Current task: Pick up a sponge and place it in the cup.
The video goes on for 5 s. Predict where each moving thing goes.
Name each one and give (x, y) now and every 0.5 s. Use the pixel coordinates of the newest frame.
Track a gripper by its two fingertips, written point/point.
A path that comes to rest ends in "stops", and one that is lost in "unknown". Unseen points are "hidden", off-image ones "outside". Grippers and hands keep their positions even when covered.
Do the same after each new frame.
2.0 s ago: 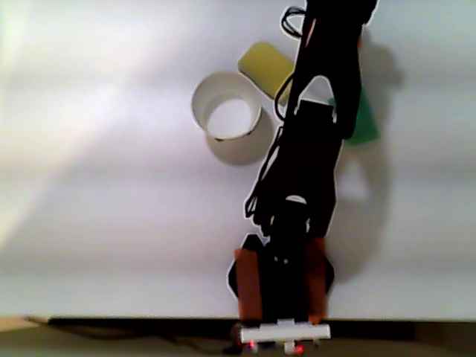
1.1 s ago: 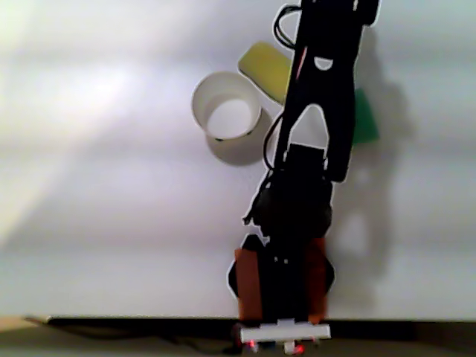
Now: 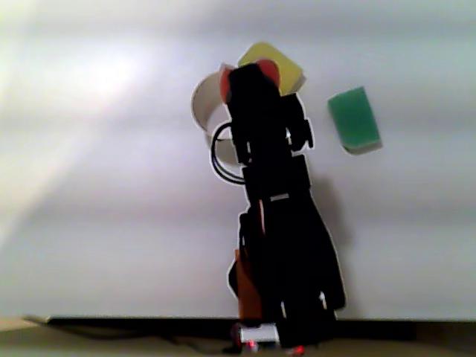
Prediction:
red sponge: (250, 83) (237, 107) (232, 101) (229, 103) (227, 105) stops
black robot gripper: (241, 85)/(259, 82) (228, 109)/(246, 104) (223, 104)/(242, 97) (248, 108)/(268, 104) (273, 111)/(294, 110) (281, 152)/(296, 153) (277, 148)/(292, 148) stops

